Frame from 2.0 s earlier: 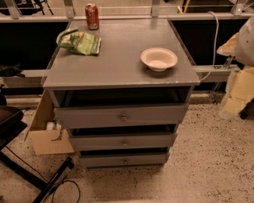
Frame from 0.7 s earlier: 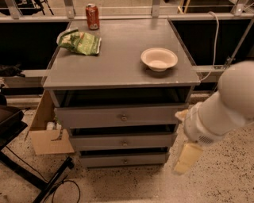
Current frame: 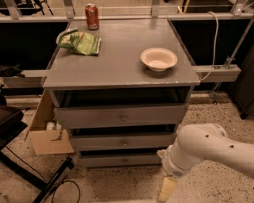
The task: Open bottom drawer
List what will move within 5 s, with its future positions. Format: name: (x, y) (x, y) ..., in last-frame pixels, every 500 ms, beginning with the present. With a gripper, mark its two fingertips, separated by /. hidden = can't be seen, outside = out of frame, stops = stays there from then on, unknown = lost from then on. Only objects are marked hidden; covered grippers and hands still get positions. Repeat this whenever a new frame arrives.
white robot gripper with yellow fingers: (158, 152)/(160, 201) (152, 154)/(156, 201) (145, 157)/(151, 199) (141, 159)/(148, 196) (142, 159)/(148, 193) (143, 159)/(149, 190) (147, 161)/(151, 192) (149, 152)/(154, 182) (148, 151)/(153, 181) (148, 152)/(152, 181) (148, 150)/(151, 179)

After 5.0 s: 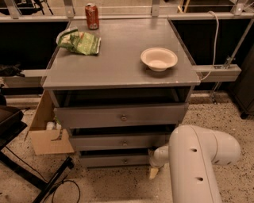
grey wooden drawer with knob: (125, 158) (125, 158) (125, 159) (125, 161) (125, 162) (125, 162) stops
white robot gripper with yellow fingers: (148, 150)/(151, 179) (148, 151)/(149, 173) (149, 152)/(150, 168) (150, 155)/(151, 166) (151, 157)/(151, 168) (151, 158)/(152, 170) (152, 159)/(152, 171) (153, 160)/(153, 172) (153, 160)/(154, 172) (155, 161)/(156, 171) (156, 161)/(156, 171)

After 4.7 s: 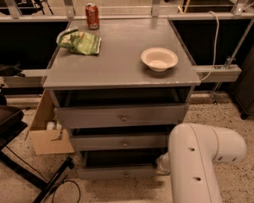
grey wooden drawer with knob: (125, 164) (125, 164) (125, 164) (125, 164) (125, 165) (125, 165) (125, 166) (125, 167) (125, 167) (125, 170) (125, 172)
white robot gripper with yellow fingers: (156, 161)/(156, 171) (156, 161)/(157, 171) (156, 161)/(157, 172) (157, 159)/(158, 175) (158, 153)/(160, 185) (156, 161)/(158, 188) (155, 165)/(155, 190) (154, 168)/(153, 189) (154, 169)/(153, 187) (154, 174)/(154, 186) (154, 178)/(155, 188)

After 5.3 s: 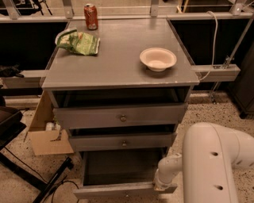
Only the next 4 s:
grey wooden drawer with knob: (125, 174) (125, 177) (125, 180) stops
white robot gripper with yellow fingers: (154, 181)/(156, 190) (156, 189)/(158, 197) (158, 193)/(162, 200) (160, 196)/(164, 201) (160, 196)/(164, 201) (160, 193)/(165, 201) (158, 188)/(167, 201) (163, 189)/(171, 201) (170, 193)/(180, 201)

